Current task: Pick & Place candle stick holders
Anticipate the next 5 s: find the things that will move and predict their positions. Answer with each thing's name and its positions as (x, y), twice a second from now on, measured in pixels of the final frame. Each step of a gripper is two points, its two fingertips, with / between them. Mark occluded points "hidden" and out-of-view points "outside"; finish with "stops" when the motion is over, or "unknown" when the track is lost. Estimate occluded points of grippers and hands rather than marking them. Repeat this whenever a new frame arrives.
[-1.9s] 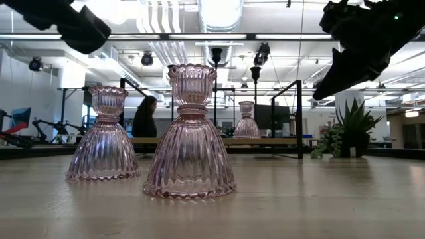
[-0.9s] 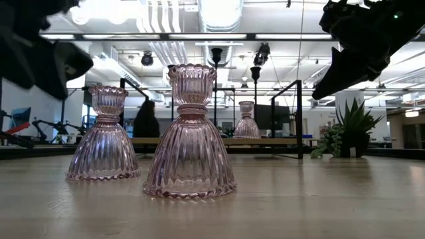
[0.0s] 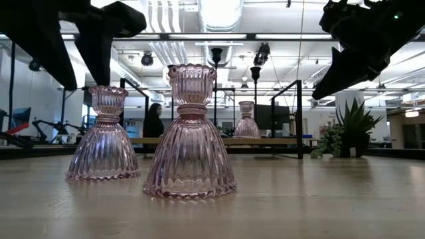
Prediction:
pink ribbed glass candlestick holder: (104, 133) (105, 133) (125, 126) (151, 118) (177, 110) hidden hidden hidden hidden hidden hidden
robot's left gripper: (98, 98)/(72, 101) (103, 106)/(88, 107) (102, 113)/(99, 113) (157, 76)/(157, 76) (178, 87)/(178, 87) (179, 94)/(179, 94) (180, 102)/(180, 102) stops
robot's right gripper: (315, 98)/(315, 98) (316, 100)/(316, 100) (318, 103)/(318, 103) (319, 105)/(319, 105) stops

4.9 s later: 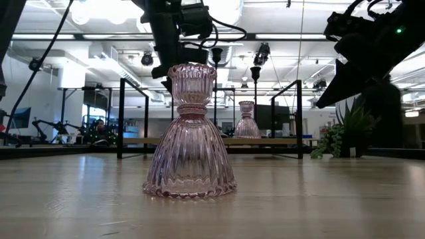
robot's left gripper: (181, 103)/(181, 104) (181, 103)/(180, 104) (182, 102)/(179, 105) (182, 94)/(180, 96) (181, 70)/(179, 71) (169, 24)/(167, 21) (141, 11)/(138, 6) (122, 40)/(119, 34) (114, 52)/(111, 47) stops
robot's right gripper: (319, 106)/(319, 106) (319, 106)/(319, 106) (319, 106)/(319, 106) (319, 106)/(319, 106) (319, 106)/(319, 106) (314, 101)/(314, 101) (265, 18)/(265, 18) (247, 28)/(245, 36) (212, 33)/(213, 50) (199, 36)/(200, 53) (205, 64)/(207, 78)

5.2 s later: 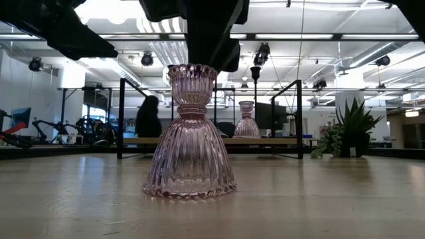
pink ribbed glass candlestick holder: (191, 131) (212, 130) (255, 49) (231, 12) (226, 28) (222, 49) (219, 72) (217, 88) (218, 94) (219, 101) (215, 105)
robot's right gripper: (204, 75)/(207, 88) (221, 102)/(221, 104) (257, 29)/(256, 30) outside (235, 14)/(235, 14) (231, 53)/(231, 54) (228, 67)/(228, 67) (223, 79)/(223, 79) (222, 82)/(222, 82) (225, 90)/(224, 90) (221, 94)/(221, 94)

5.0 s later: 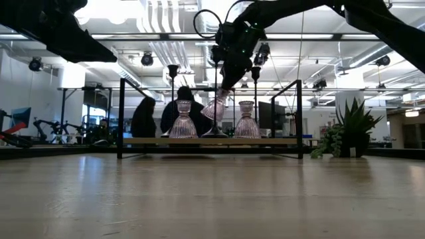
pink ribbed glass candlestick holder: (215, 105) (212, 105) (214, 108) (217, 114) (216, 116) (216, 113) (215, 112) (215, 113) stops
robot's right gripper: (221, 94)/(221, 94) (218, 93)/(218, 93) (219, 96)/(219, 96) (223, 103)/(223, 103) (222, 107)/(222, 107) (220, 105)/(220, 105) (221, 100)/(221, 100) (221, 109)/(221, 109) (218, 110)/(218, 111) (221, 106)/(221, 106) (217, 104)/(217, 104)

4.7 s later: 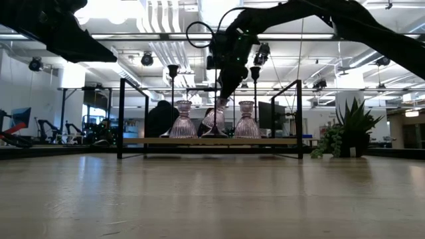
pink ribbed glass candlestick holder: (215, 115) (214, 116) (213, 118) (214, 120) (214, 121) (214, 122) (217, 123) stops
robot's right gripper: (221, 103)/(221, 104) (217, 105)/(217, 105) (219, 106)/(219, 107) (221, 112)/(221, 112) (220, 112)/(220, 112) (220, 112)/(220, 112) (220, 113)/(219, 113) (217, 112)/(216, 112) (216, 110)/(215, 110) (217, 97)/(216, 97) (224, 62)/(224, 62)

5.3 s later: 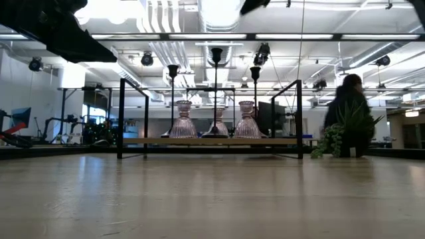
robot's left gripper: (113, 57)/(110, 54) (113, 57)/(110, 54) (113, 57)/(110, 54) (113, 57)/(110, 54) (113, 57)/(109, 55) (113, 58)/(109, 55) (113, 58)/(109, 55) (113, 58)/(109, 55) (113, 58)/(109, 55) (111, 26)/(106, 21) (95, 33)/(85, 30)
robot's right gripper: (238, 19)/(238, 21) outside (257, 37)/(257, 37) (291, 69)/(291, 69) (317, 62)/(317, 62) (320, 63)/(320, 63) (327, 82)/(327, 82) stops

